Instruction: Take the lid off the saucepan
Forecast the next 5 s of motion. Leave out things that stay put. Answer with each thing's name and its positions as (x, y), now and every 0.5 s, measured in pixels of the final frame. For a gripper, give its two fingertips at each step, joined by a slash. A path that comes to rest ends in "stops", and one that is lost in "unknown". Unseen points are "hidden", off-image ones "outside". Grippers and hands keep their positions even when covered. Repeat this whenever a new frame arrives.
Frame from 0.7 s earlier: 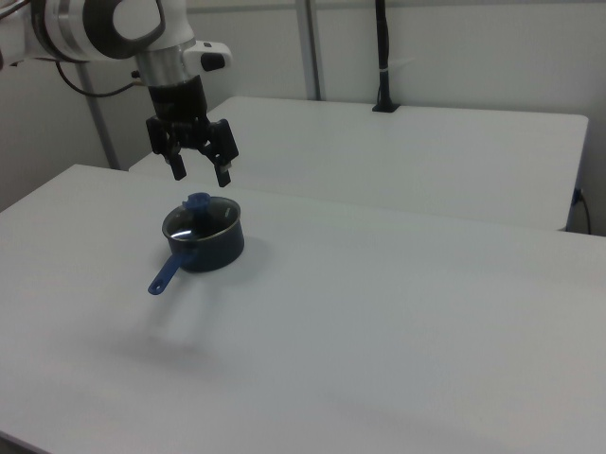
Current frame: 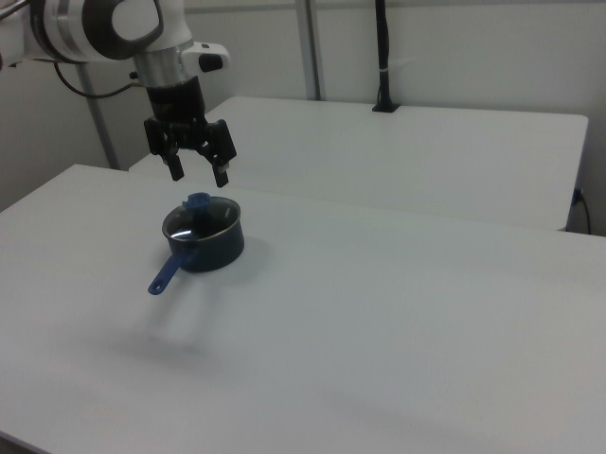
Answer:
glass lid with blue knob: (201, 217) (201, 217) (201, 217) (201, 217) (200, 216) (201, 213) (221, 234) (253, 269) (257, 291) (251, 308) (248, 316)
black robot gripper: (177, 179)/(223, 184) (176, 184)/(219, 189) (175, 190)/(215, 194) (175, 196)/(211, 199) (180, 201)/(208, 204) (186, 197)/(209, 199) (207, 216)/(231, 218) (237, 249)/(264, 252) (236, 261)/(269, 265) (225, 266)/(264, 272) (194, 233)/(236, 240)

